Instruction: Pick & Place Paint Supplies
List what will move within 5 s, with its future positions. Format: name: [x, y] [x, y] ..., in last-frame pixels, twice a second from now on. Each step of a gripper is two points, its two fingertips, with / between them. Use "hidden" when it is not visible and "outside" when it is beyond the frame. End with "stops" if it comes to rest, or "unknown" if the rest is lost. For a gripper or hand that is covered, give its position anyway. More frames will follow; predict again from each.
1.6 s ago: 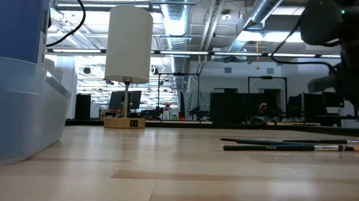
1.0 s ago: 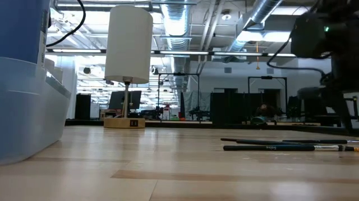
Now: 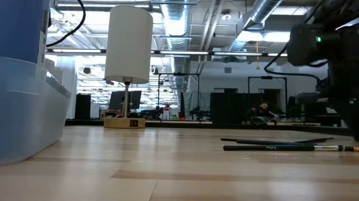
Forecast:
robot's right gripper: outside [305, 91]/[305, 91] [270, 28]/[270, 28] outside outside outside outside [308, 43]/[323, 49] [308, 67]/[327, 67] [305, 103]/[326, 104] [316, 123]/[337, 125]

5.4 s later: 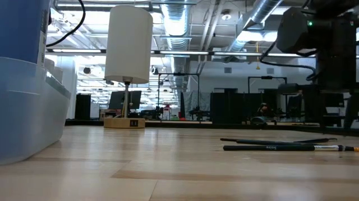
small dark paintbrush: [315, 141] [315, 140] [315, 139] [299, 130] [276, 106] [269, 52] hidden hidden hidden hidden hidden
robot's right gripper: [324, 132]/[341, 134] [322, 139]/[340, 141] [328, 140]/[334, 141] [313, 136]/[313, 136] [285, 99]/[285, 99] [264, 33]/[264, 33] outside outside outside outside [314, 5]/[318, 15]

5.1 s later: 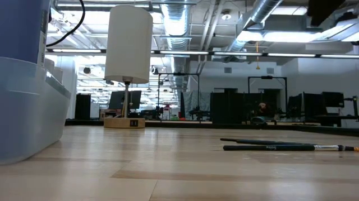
long paintbrush with orange band: [306, 145] [306, 145] [306, 145] [306, 145] [306, 145] [306, 145] [306, 145] [306, 144] [307, 130] [317, 89] [328, 55]
thin black paintbrush: [261, 141] [261, 141] [261, 141] [261, 141] [261, 141] [261, 141] [261, 141] [263, 141] [253, 137] [220, 132] [186, 132]
robot's right gripper: [310, 20]/[314, 28] [320, 58]/[321, 66] [340, 88]/[337, 96] outside outside outside outside outside [350, 138]/[350, 138] outside outside

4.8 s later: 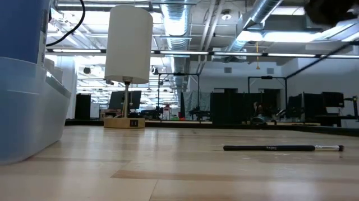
thin black paintbrush: [194, 132] [170, 131] [149, 131] [137, 131] [130, 131] [127, 131] stops
robot's right gripper: outside outside outside outside outside outside outside outside/[186, 6] [118, 32]/[120, 40] [123, 71]/[124, 72] [124, 95]/[136, 100]

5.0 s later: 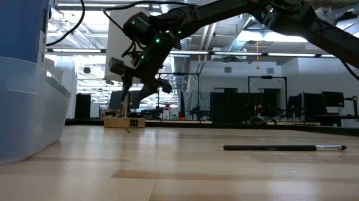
thin black paintbrush: [127, 131] [127, 131] [127, 131] [126, 131] [123, 130] [139, 130] [170, 129] [180, 119] [184, 101] [188, 83] hidden
robot's right gripper: [124, 95]/[136, 100] [122, 108]/[134, 112] [124, 112]/[135, 115] [123, 116]/[133, 118] [124, 124]/[135, 126] [142, 134]/[143, 134] [155, 127]/[155, 127] [163, 107]/[163, 107] [169, 87]/[169, 87] [184, 46]/[184, 46] [208, 9]/[208, 9]

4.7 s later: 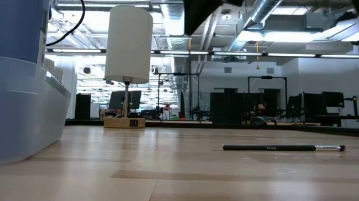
robot's right gripper: [192, 34]/[192, 34] outside outside outside outside outside outside outside outside/[326, 1] [332, 73]/[321, 80] [331, 118]/[317, 122]

